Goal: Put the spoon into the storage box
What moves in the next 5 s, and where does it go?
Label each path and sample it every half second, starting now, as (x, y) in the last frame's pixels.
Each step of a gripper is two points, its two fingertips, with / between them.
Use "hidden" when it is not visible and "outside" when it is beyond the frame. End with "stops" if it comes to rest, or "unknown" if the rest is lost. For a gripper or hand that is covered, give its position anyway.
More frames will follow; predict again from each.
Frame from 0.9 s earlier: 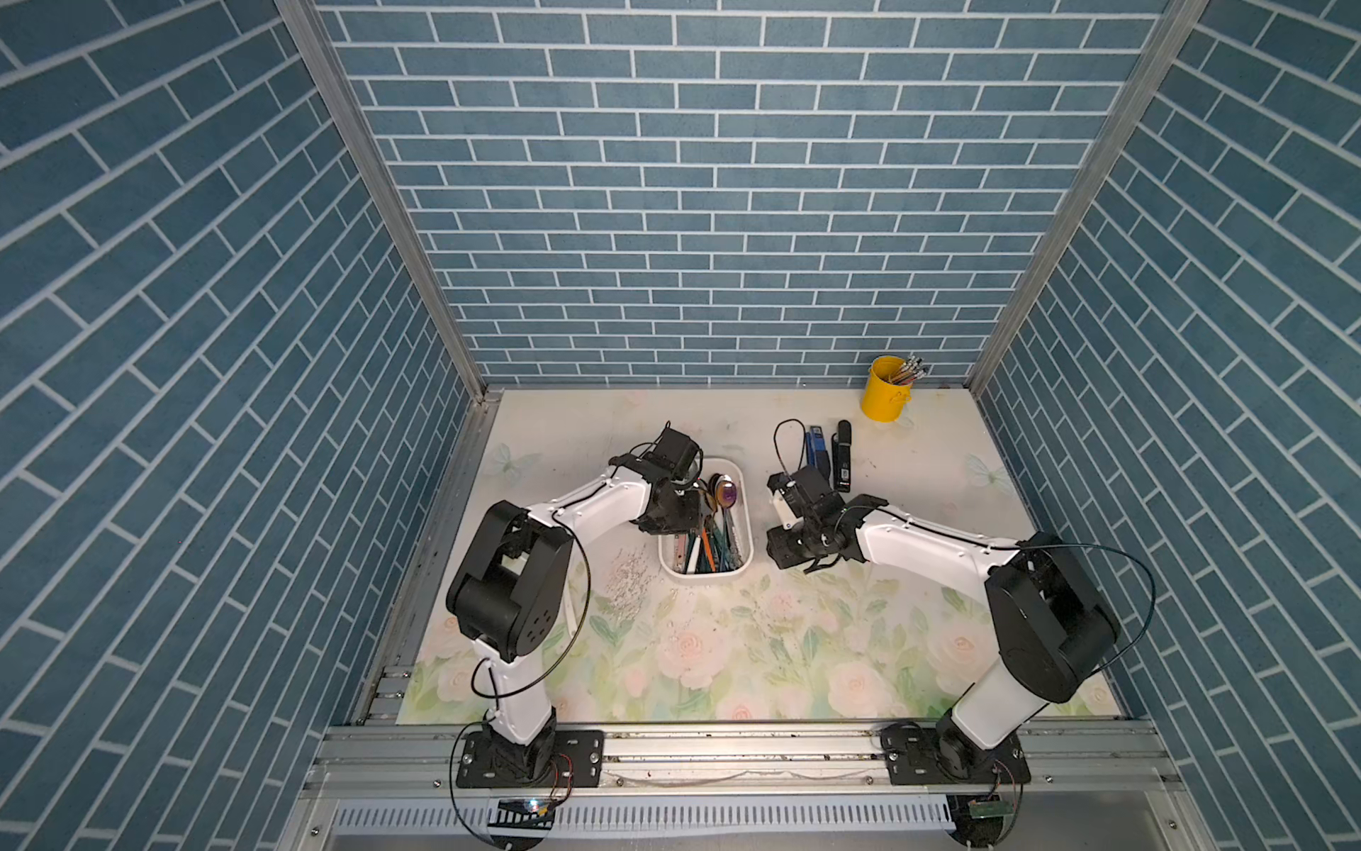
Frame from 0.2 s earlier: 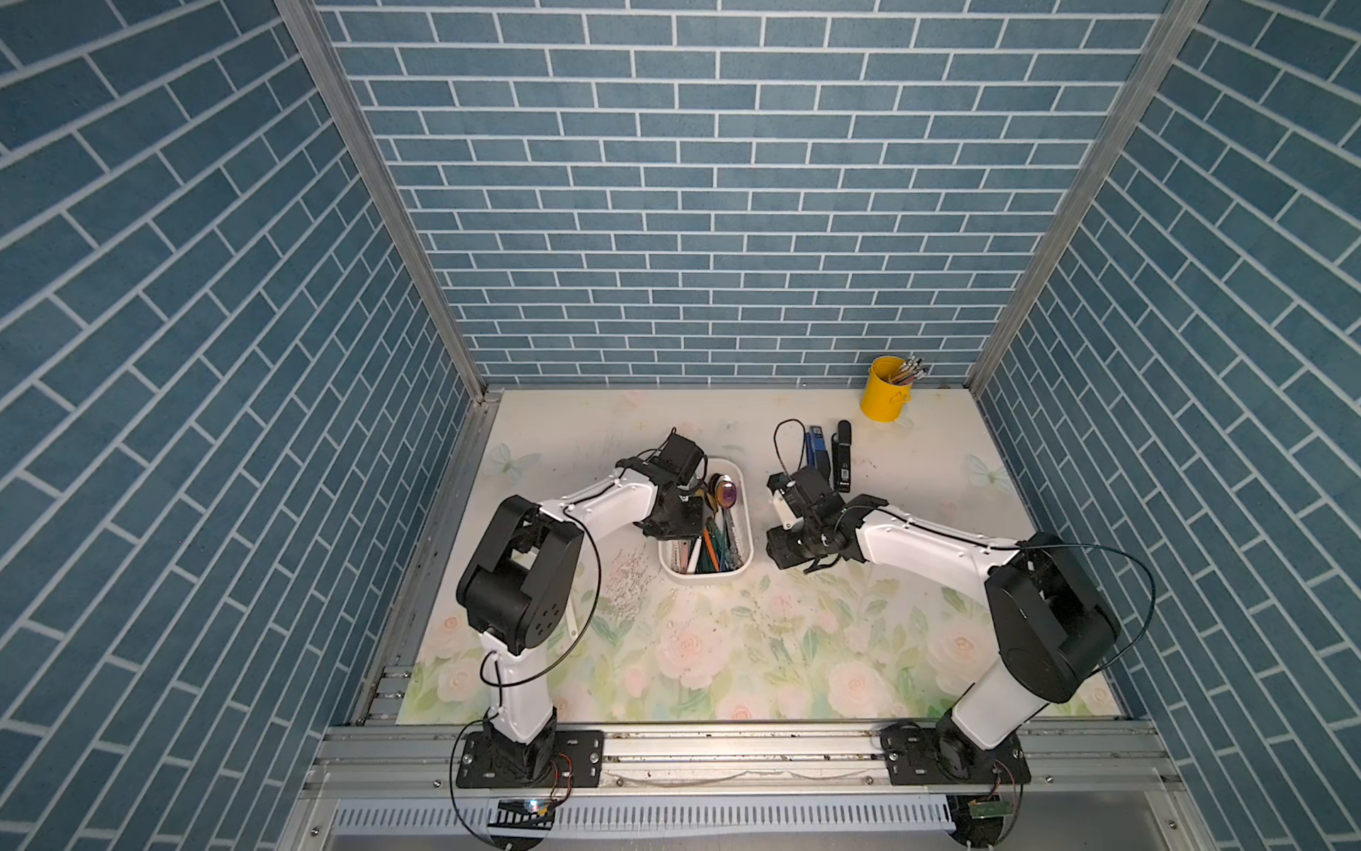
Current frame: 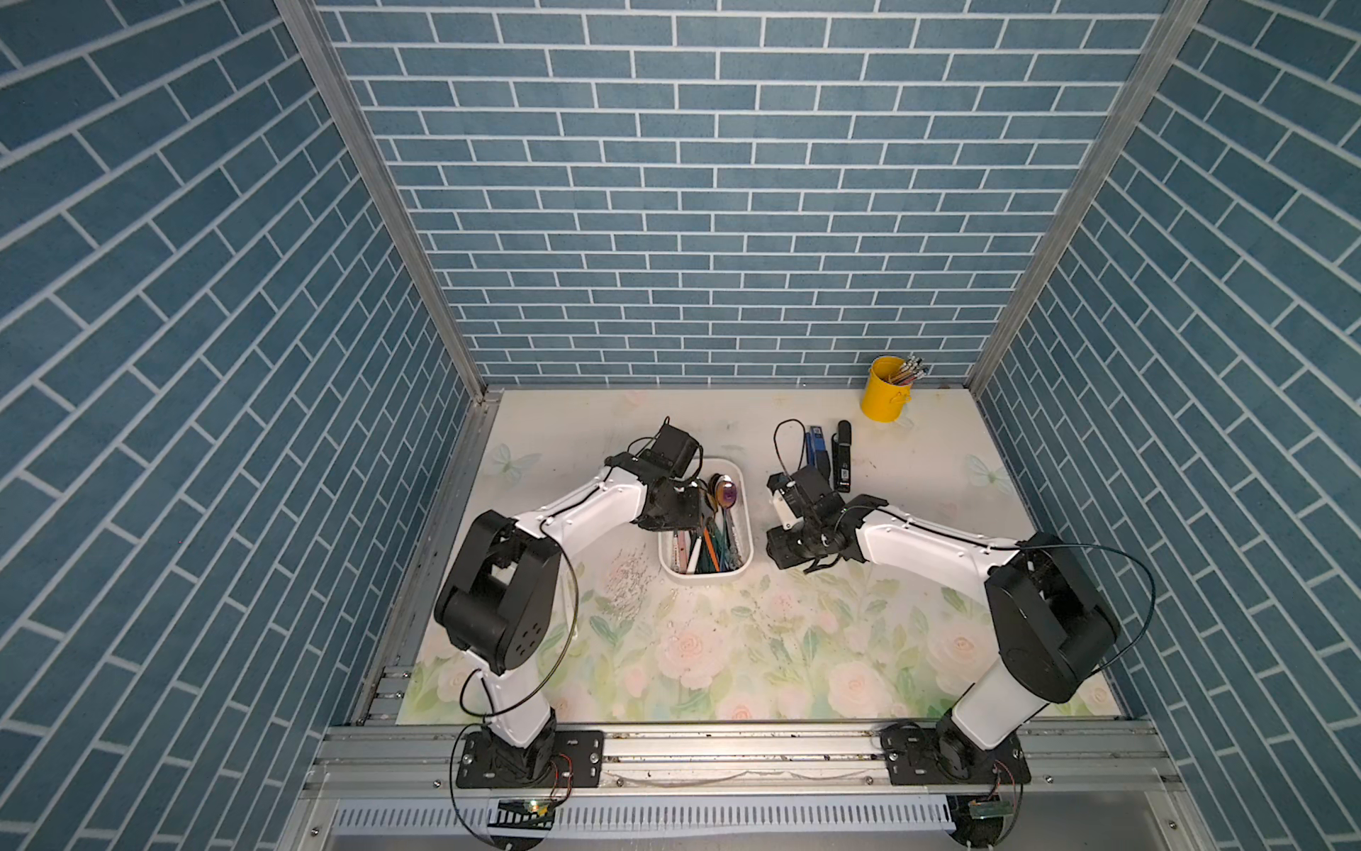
white spoon: (566, 591) (566, 591) (566, 591) (566, 591) (569, 588) (586, 547) (626, 516) (678, 515) stops
robot's left gripper: (677, 521)/(694, 520) (617, 534)/(638, 530) (559, 580)/(582, 571) (559, 593)/(580, 585) (567, 591)/(573, 588) (578, 542)/(584, 540) (636, 488)/(642, 487) (681, 507)/(687, 507) (684, 523)/(690, 522) (682, 526)/(697, 524) (661, 491)/(686, 490)
robot's right gripper: (768, 552)/(786, 546) (767, 551)/(785, 545) (773, 556)/(791, 550) (776, 556)/(794, 551) (778, 555)/(796, 549) (780, 542)/(798, 537) (800, 523)/(819, 520) (826, 515)/(847, 512) (834, 527)/(855, 524) (839, 523)/(860, 520) (846, 500)/(868, 499)

